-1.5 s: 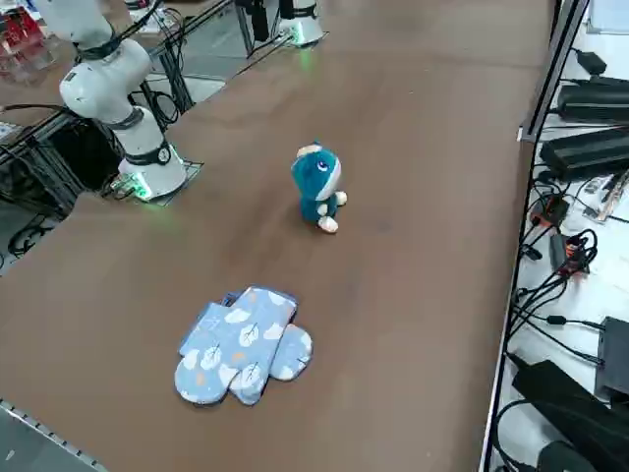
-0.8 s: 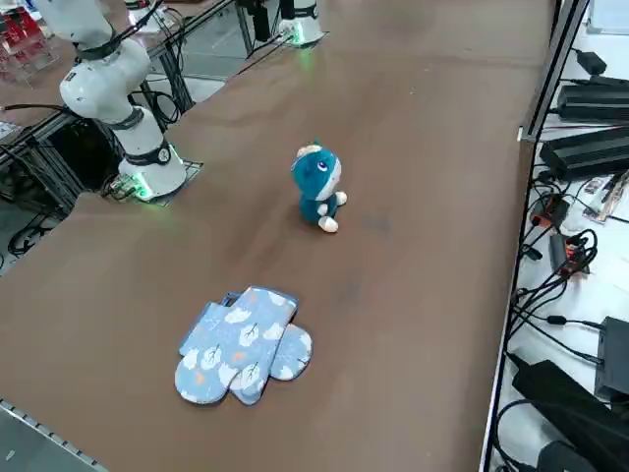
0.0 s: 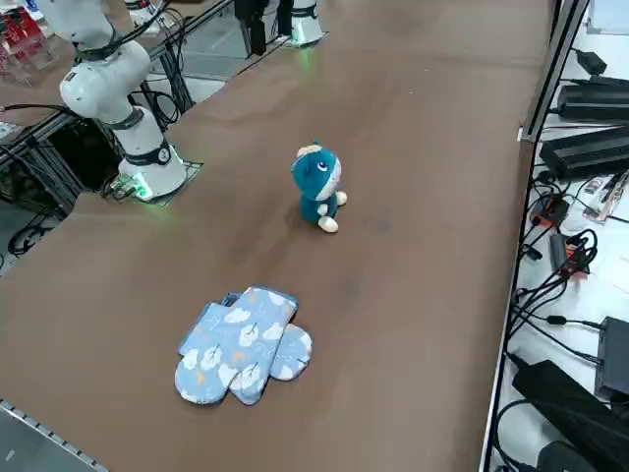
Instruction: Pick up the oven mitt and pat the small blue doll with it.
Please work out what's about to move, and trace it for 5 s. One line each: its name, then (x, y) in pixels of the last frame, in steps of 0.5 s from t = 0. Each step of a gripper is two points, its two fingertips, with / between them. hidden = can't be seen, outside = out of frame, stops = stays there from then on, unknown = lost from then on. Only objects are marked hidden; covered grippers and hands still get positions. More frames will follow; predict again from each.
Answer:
gripper: (258, 52)/(285, 34) (248, 91)/(278, 81) (260, 144)/(287, 137) (277, 200)/(302, 195) (267, 249)/(288, 243) (260, 272)/(280, 263) (264, 286)/(282, 277) (263, 298)/(281, 290) (260, 303)/(277, 295) (255, 310)/(270, 304) (257, 315)/(264, 311)

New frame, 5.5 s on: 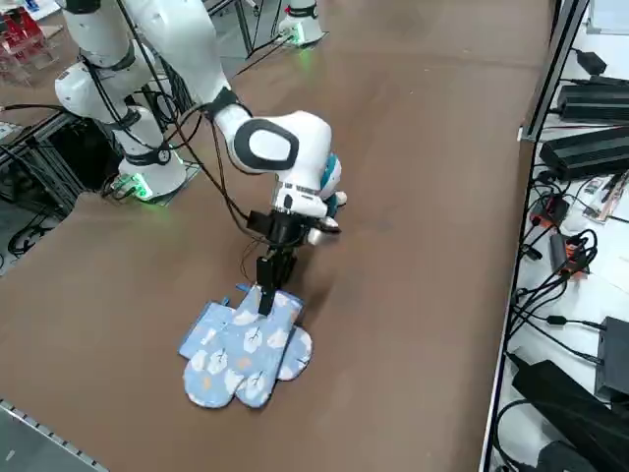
blue patterned oven mitt: (243, 348) (262, 283) (272, 233) (272, 197) (272, 161) (297, 166) (327, 169) (322, 173) (306, 179) (313, 171) (330, 170)
gripper: (266, 312)/(267, 311) (266, 267)/(266, 267) (268, 182)/(269, 182) (271, 139)/(272, 139) (271, 138)/(272, 137) (298, 146)/(299, 145) (327, 147)/(328, 146) (342, 143)/(343, 142) (310, 149)/(311, 148) (319, 143)/(320, 142) (337, 143)/(338, 142)

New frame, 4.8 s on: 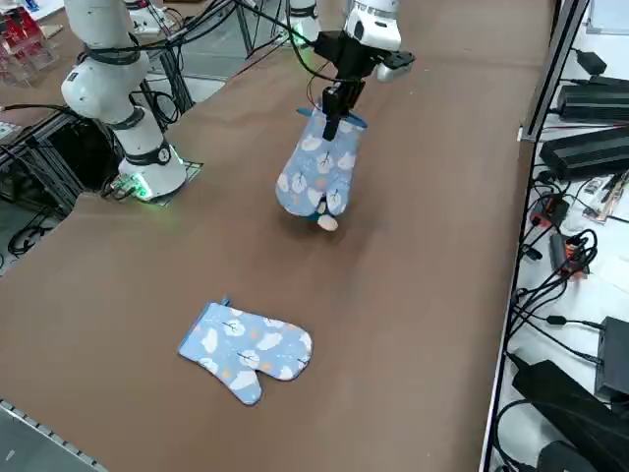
blue patterned oven mitt: (320, 165) (340, 176) (346, 178) (339, 171) (332, 165) (318, 186) (304, 206) (274, 246) (229, 305) (219, 325) (209, 345)
gripper: (329, 137)/(330, 137) (346, 150)/(347, 149) (326, 153)/(328, 152) (315, 145)/(317, 144) (338, 136)/(339, 135) (351, 137)/(352, 136) (320, 161)/(321, 160) (271, 212)/(273, 211) (226, 281)/(227, 280) (194, 328)/(195, 327) (209, 323)/(209, 322)

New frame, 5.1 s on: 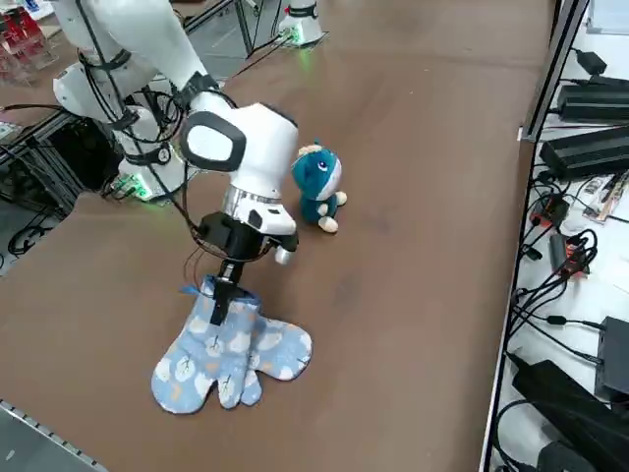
blue patterned oven mitt: (206, 350) (212, 349) (217, 348) stops
gripper: (216, 320)/(217, 319) (238, 311)/(240, 307) (249, 310)/(252, 293) (293, 277)/(296, 261) (311, 235)/(321, 214) (312, 174)/(328, 150) (313, 101)/(330, 76) (300, 58)/(317, 36) (286, 50)/(304, 29) stops

